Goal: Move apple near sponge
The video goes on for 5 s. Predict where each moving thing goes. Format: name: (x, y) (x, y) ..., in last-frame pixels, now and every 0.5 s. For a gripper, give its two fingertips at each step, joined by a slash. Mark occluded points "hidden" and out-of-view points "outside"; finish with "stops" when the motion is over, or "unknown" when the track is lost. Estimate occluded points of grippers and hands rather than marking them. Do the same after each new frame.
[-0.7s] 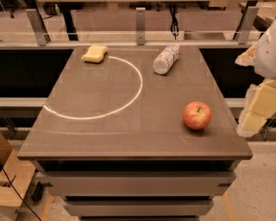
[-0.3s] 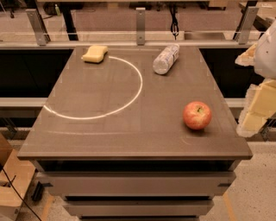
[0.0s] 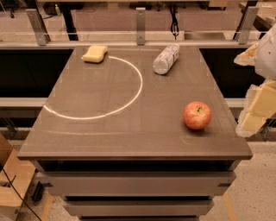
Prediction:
red apple: (197, 115) (197, 115) (197, 115) (197, 115) (197, 115) (196, 114) (194, 113) (192, 111) (187, 106) (178, 99) (161, 88)
robot gripper: (238, 132)/(235, 61) (228, 134)/(226, 67) (219, 136)/(219, 73) (211, 137)/(213, 79) (201, 138)/(207, 84) (193, 133)/(198, 90) (184, 128)/(189, 95) (177, 122)/(181, 97) (173, 116)/(177, 93) (164, 108)/(168, 87) (148, 96)/(153, 77)

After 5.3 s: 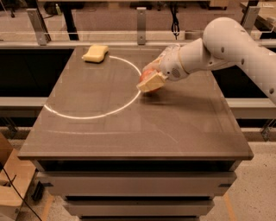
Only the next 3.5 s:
red apple: (151, 81) (141, 74) (141, 75) (131, 69) (122, 62) (115, 59) (110, 58) (108, 59)
robot gripper: (138, 87)/(144, 69) (127, 80)/(134, 63) (127, 80)/(134, 63) (118, 73)/(126, 57) (109, 65)/(118, 50) (102, 61)/(111, 48) (97, 60)/(107, 47) (94, 61)/(105, 48)

